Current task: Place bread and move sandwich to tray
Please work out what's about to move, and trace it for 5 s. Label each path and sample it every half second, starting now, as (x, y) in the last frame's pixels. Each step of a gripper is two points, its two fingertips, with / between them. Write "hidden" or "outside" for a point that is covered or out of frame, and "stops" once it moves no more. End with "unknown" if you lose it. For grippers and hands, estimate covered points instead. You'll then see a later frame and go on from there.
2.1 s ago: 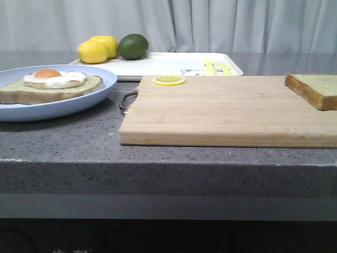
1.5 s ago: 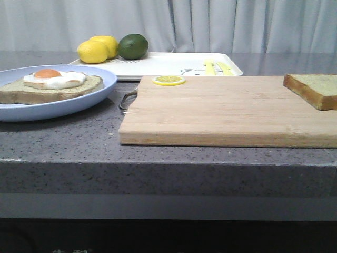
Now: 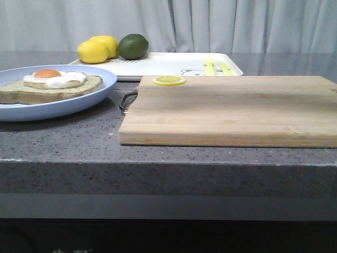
plain bread slice: hidden (41, 14) (34, 24) (36, 42) (40, 56) (42, 63) (44, 69) stops
robot's right gripper: outside outside (80, 8)/(84, 16) (79, 31)/(82, 38) (77, 27)/(88, 49) (92, 22)/(110, 46) outside outside outside outside outside

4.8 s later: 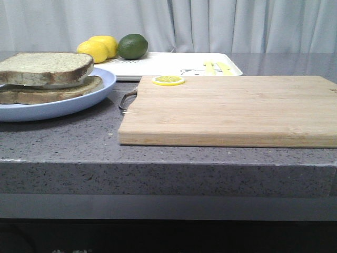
plain bread slice: (44, 69) (44, 69) (44, 69) (44, 69) (46, 64) (48, 59) (87, 42) (126, 25) (135, 32) (136, 44) (136, 47)
light blue plate: (42, 93) (42, 93) (42, 93) (42, 93) (45, 91) (48, 88) (87, 66) (127, 45) (135, 49) (135, 60) (135, 63)
toasted bread slice: (48, 90) (48, 90) (48, 90) (48, 90) (51, 87) (54, 83) (92, 62) (131, 41) (140, 47) (140, 58) (140, 60)
fried egg: (54, 80) (54, 80) (54, 80) (54, 80) hidden hidden hidden hidden hidden (144, 54) (144, 54)
robot's left gripper: outside outside outside outside outside outside (52, 25)/(53, 24) (96, 40)/(97, 39) (100, 61)/(101, 60) (99, 62)/(106, 54) (90, 50)/(103, 36)

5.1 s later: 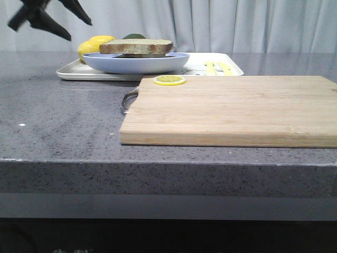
robot's left gripper: (83, 40)/(96, 26) outside outside outside outside outside outside outside outside outside outside

